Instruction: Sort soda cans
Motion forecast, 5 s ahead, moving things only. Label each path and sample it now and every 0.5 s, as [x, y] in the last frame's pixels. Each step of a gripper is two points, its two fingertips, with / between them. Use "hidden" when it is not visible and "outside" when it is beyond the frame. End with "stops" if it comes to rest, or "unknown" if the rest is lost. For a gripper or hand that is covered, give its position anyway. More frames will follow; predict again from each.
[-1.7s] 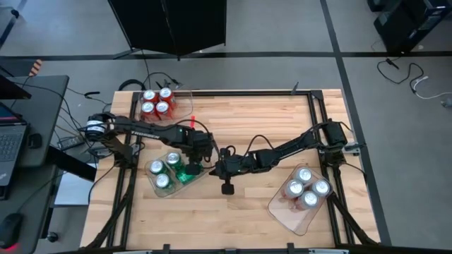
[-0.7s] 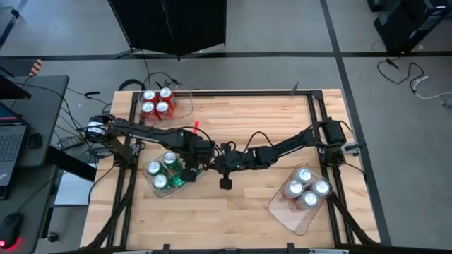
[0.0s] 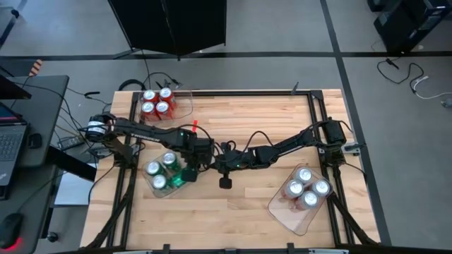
clear bin of green cans: [172, 173] [168, 174] [167, 174] [160, 177] [159, 178] [159, 179] [159, 181] [157, 186] [156, 190] stops
green soda can: [181, 178] [176, 179] [175, 181] [166, 183] [165, 184] [163, 185] [162, 186] [159, 192] [155, 200] [155, 203] [154, 203]
robot's left gripper: [200, 169]/[200, 169] [190, 171]/[190, 171] [195, 169]/[195, 169] [184, 172]/[184, 172] [179, 174]/[179, 174] [184, 173]/[184, 173] [180, 175]/[180, 175] [173, 176]/[173, 176] [166, 182]/[166, 182] [159, 189]/[159, 189] [146, 198]/[146, 198]
robot's right gripper: [209, 166]/[209, 166] [210, 166]/[210, 166] [210, 165]/[210, 165] [210, 165]/[210, 165] [210, 165]/[210, 165] [208, 167]/[208, 167] [199, 173]/[199, 173] stops

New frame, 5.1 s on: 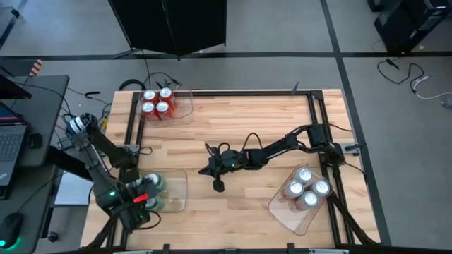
clear bin of green cans: [156, 190] [156, 190] [156, 190] [156, 190] [156, 189] [158, 185] [158, 184] [158, 184] [167, 181] [196, 168] [214, 161]
green soda can: [154, 203] [154, 203] [154, 203] [154, 203] [154, 201] [157, 198] [157, 197] [157, 197] [165, 192] [200, 177] [218, 167]
robot's left gripper: [145, 198]/[145, 198] [152, 199]/[152, 199] [161, 190]/[161, 190] [162, 188]/[162, 188] [163, 186]/[163, 186] [163, 187]/[163, 187] [163, 188]/[163, 188] [162, 189]/[162, 189] [162, 190]/[162, 190] [162, 191]/[162, 191] [172, 193]/[172, 193]
robot's right gripper: [199, 173]/[199, 173] [200, 175]/[200, 172] [195, 191]/[195, 190] [188, 191]/[188, 191] [182, 188]/[182, 188] [188, 170]/[188, 170] [194, 173]/[194, 173] [184, 184]/[184, 184] [191, 174]/[191, 174] [221, 154]/[221, 154] [232, 139]/[232, 139]

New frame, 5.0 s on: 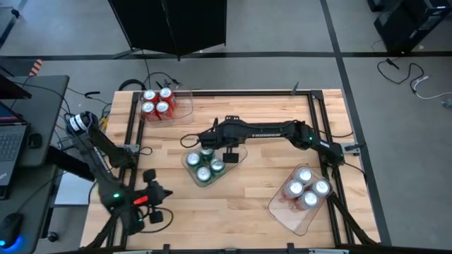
clear bin of green cans: [214, 161] [214, 161] [222, 152] [226, 151] [227, 150] [230, 138] [231, 134] [229, 132] [223, 122] [221, 119] [222, 117]
green soda can: [218, 167] [218, 167] [225, 161] [228, 160] [229, 160] [229, 146] [230, 143] [229, 140] [223, 129] [217, 124] [218, 121]
robot's left gripper: [172, 193]/[172, 193] [185, 167]/[185, 167] [192, 149]/[192, 149] [201, 134]/[201, 134] [196, 135]/[196, 135] [189, 146]/[189, 146] [187, 146]/[187, 146] [191, 161]/[191, 161] [178, 146]/[178, 146] stops
robot's right gripper: [232, 139]/[232, 139] [244, 131]/[244, 131] [253, 148]/[253, 148] [237, 176]/[237, 176] [218, 186]/[218, 186] [211, 161]/[211, 161] [231, 157]/[231, 157] [238, 150]/[238, 150] [225, 143]/[225, 143] [211, 139]/[211, 139] [206, 143]/[206, 143]

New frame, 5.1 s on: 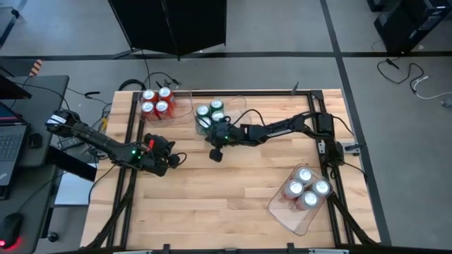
clear bin of silver cans: [300, 200] [300, 200] [300, 200] [300, 200] [300, 199] [289, 191] [273, 180] [271, 177] [278, 156] [282, 148] [283, 142]
robot's left gripper: [175, 143]/[175, 143] [166, 133]/[167, 133] [165, 127]/[165, 127] [185, 137]/[185, 137] [187, 143]/[187, 143] stops
robot's right gripper: [205, 139]/[205, 139] [205, 128]/[205, 128] [210, 131]/[210, 131] [262, 175]/[262, 174] [278, 200]/[278, 200] [259, 179]/[259, 179] [246, 167]/[246, 167] [264, 211]/[264, 211] [269, 179]/[269, 179] [282, 185]/[282, 185] [299, 174]/[299, 174]

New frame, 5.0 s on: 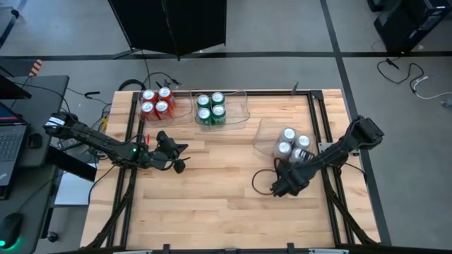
clear bin of silver cans: [283, 142] [280, 124] [277, 113] [276, 108] stops
robot's left gripper: [188, 146]/[188, 146] [188, 146]/[188, 146] [188, 146]/[188, 146] [194, 149]/[194, 149] [201, 151]/[201, 151] [204, 142]/[204, 142] [204, 127]/[204, 127] [202, 120]/[202, 120] [184, 127]/[184, 127] [153, 131]/[154, 131] [143, 126]/[144, 126]
robot's right gripper: [299, 172]/[299, 172] [297, 147]/[297, 147] [294, 131]/[294, 131] [282, 126]/[282, 126] [281, 135]/[281, 135] [294, 126]/[294, 126] [283, 126]/[283, 126] [276, 131]/[276, 131] stops

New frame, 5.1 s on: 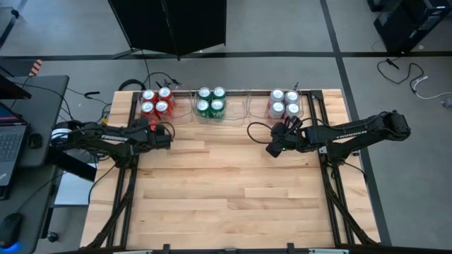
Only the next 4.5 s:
robot's left gripper: [142, 125]/[143, 124] [143, 118]/[144, 118] [145, 119]/[146, 119] [171, 125]/[171, 125] [180, 129]/[180, 129] [180, 129]/[180, 129] [181, 129]/[181, 130] [182, 129]/[182, 130] [183, 130]/[183, 131] [188, 132]/[189, 133]
robot's right gripper: [274, 131]/[274, 131] [273, 131]/[273, 131] [264, 133]/[264, 133] [244, 125]/[244, 125] [241, 116]/[241, 116] [246, 127]/[246, 127] [258, 124]/[258, 124] [262, 129]/[262, 129] [281, 120]/[281, 120] [279, 119]/[279, 119]

